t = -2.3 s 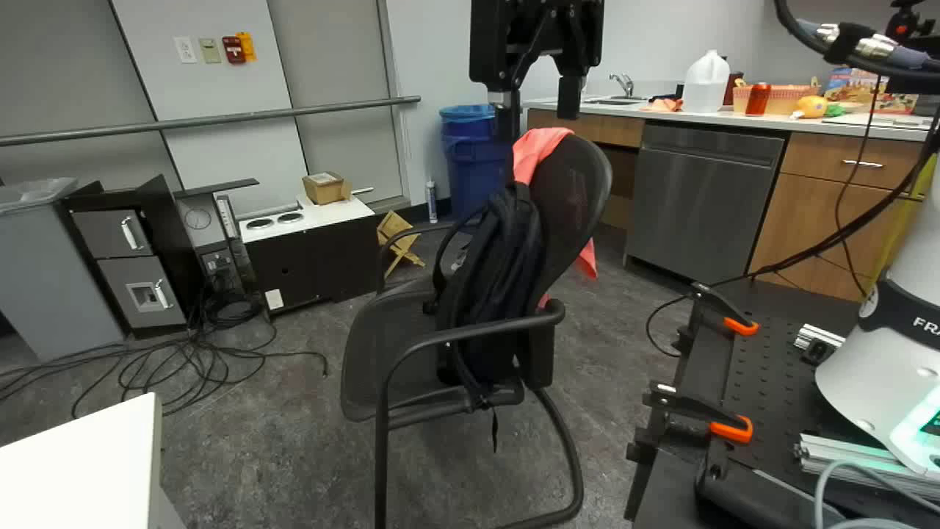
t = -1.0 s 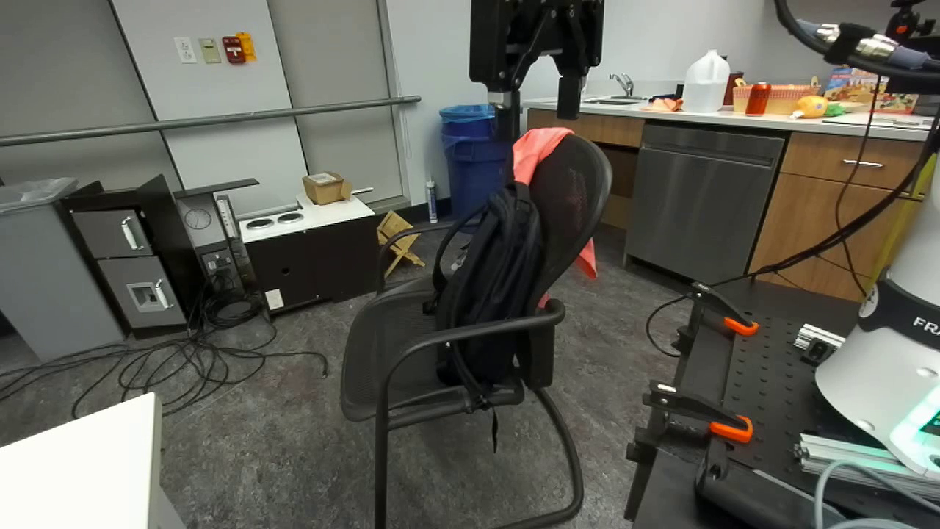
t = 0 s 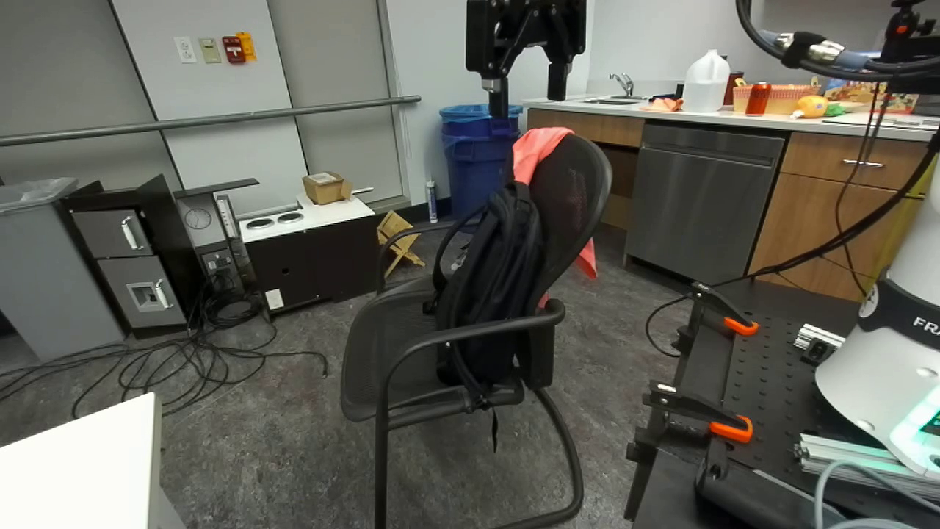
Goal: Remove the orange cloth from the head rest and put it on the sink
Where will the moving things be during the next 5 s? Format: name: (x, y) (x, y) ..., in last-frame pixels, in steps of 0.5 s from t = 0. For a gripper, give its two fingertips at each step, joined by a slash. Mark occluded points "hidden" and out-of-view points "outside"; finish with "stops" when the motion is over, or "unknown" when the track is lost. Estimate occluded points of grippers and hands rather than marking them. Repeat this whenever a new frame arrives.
gripper: (553, 98)/(500, 114) (539, 87)/(489, 100) (534, 89)/(488, 100) (549, 95)/(505, 106) (552, 98)/(509, 107) (553, 92)/(510, 100) (553, 92)/(510, 100) (551, 94)/(509, 101) (543, 109)/(503, 114) (543, 120)/(506, 125) (549, 135)/(514, 141)

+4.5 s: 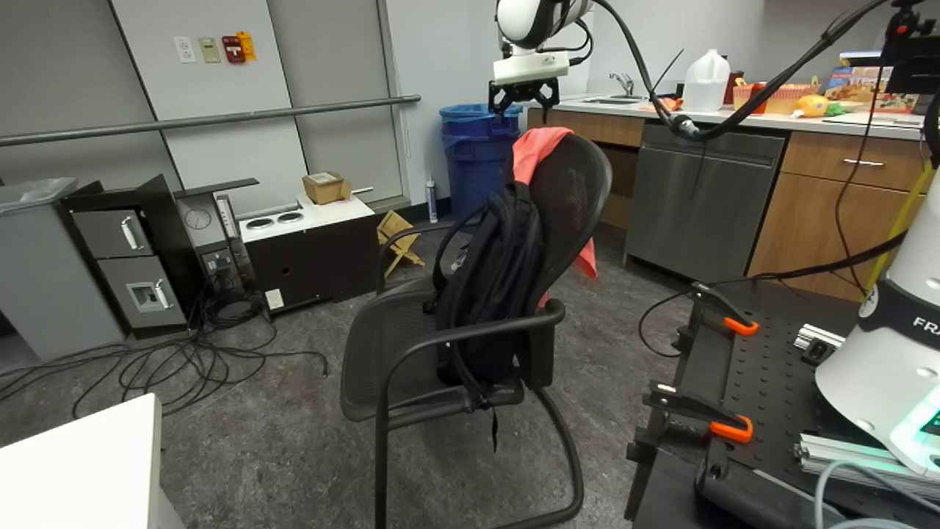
orange cloth: (551, 188) (551, 188) (551, 188) (549, 187) (544, 180) (531, 147) (516, 98) (491, 60) (469, 56) (448, 52) (441, 95)
gripper: (543, 121)/(506, 126) (550, 136)/(514, 142) (556, 146)/(521, 153) (548, 146)/(526, 150) (538, 132)/(535, 133) (534, 80)/(532, 80) outside outside outside outside outside

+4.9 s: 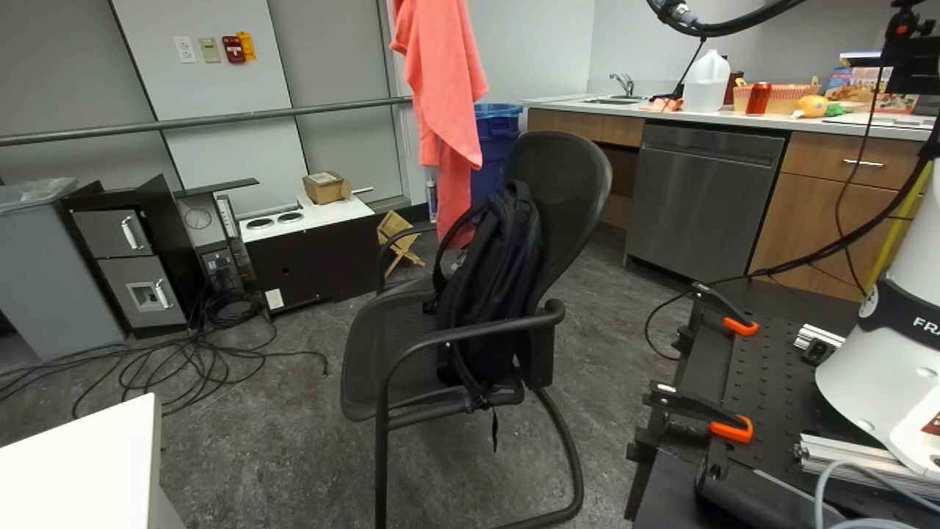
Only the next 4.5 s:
orange cloth: (442, 91) (432, 122) (430, 151) (426, 220) (422, 288) (420, 316) stops
gripper: outside outside (418, 14)/(416, 12) (426, 83)/(424, 82) (447, 111)/(428, 101) (476, 114)/(439, 98) (487, 108)/(447, 100) (500, 99)/(459, 96) (508, 94)/(466, 91) (507, 94)/(466, 92)

